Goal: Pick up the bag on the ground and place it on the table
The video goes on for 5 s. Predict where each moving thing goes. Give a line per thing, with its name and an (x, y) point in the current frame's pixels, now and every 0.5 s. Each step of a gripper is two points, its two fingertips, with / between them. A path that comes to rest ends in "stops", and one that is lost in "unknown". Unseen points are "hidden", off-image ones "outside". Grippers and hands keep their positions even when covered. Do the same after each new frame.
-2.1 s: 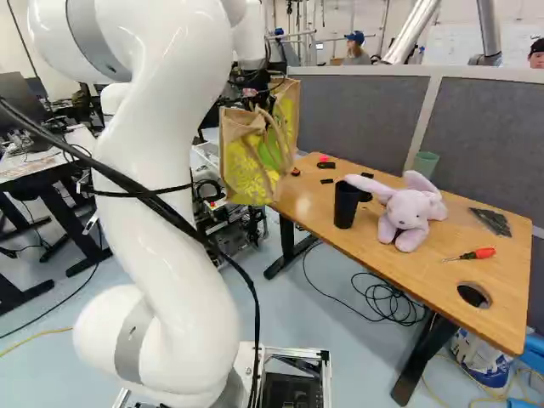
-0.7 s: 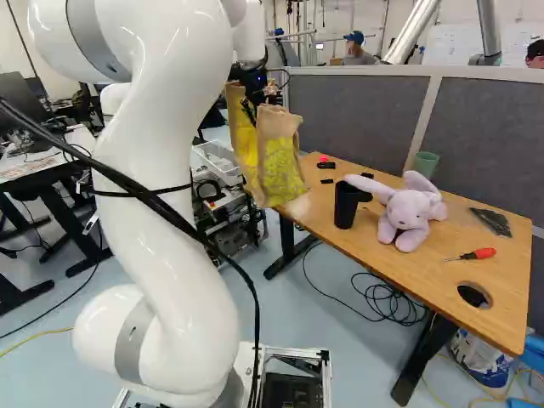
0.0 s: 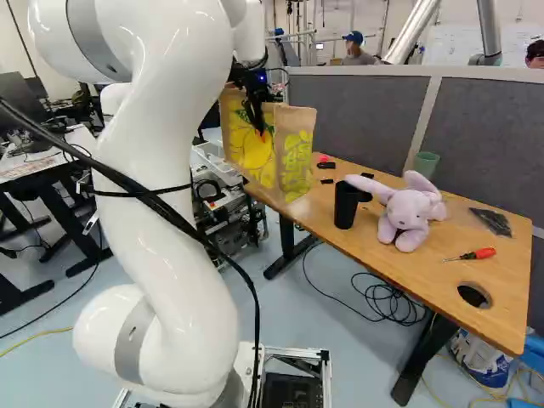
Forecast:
burlap tote bag with lemon print: (269, 146) (269, 146) (269, 149) (274, 156) (279, 164) (284, 169) (287, 172) stops
black gripper with orange fingertips: (262, 138)/(266, 134) (262, 138)/(266, 134) (263, 141)/(267, 138) (267, 149)/(272, 146) (272, 157)/(276, 154) (278, 161)/(282, 157) (279, 161)/(286, 156) (271, 161)/(293, 152) (265, 155)/(298, 146) (264, 146)/(297, 137) (263, 138)/(296, 130)

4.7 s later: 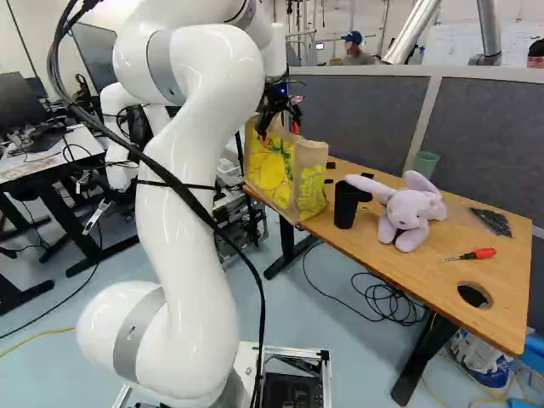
burlap tote bag with lemon print: (286, 174) (286, 174) (286, 174) (291, 170) (297, 164) (304, 157) (315, 151) (327, 145) (334, 142) stops
black gripper with orange fingertips: (264, 142)/(297, 133) (263, 136)/(296, 127) (262, 130)/(296, 121) (262, 128)/(296, 118) (263, 129)/(296, 118) (263, 130)/(296, 117) stops

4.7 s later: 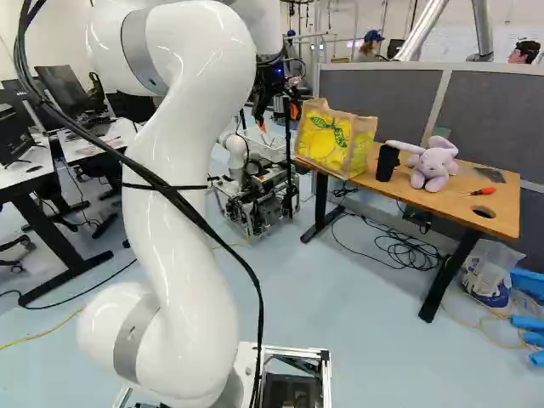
black gripper with orange fingertips: (264, 133)/(296, 117) (264, 134)/(295, 118) (264, 136)/(295, 119) (264, 140)/(294, 123) (264, 145)/(292, 131) (264, 149)/(290, 139) (264, 154)/(288, 148) (255, 150)/(280, 147) (243, 144)/(271, 143) (237, 149)/(265, 149) (234, 160)/(262, 160)

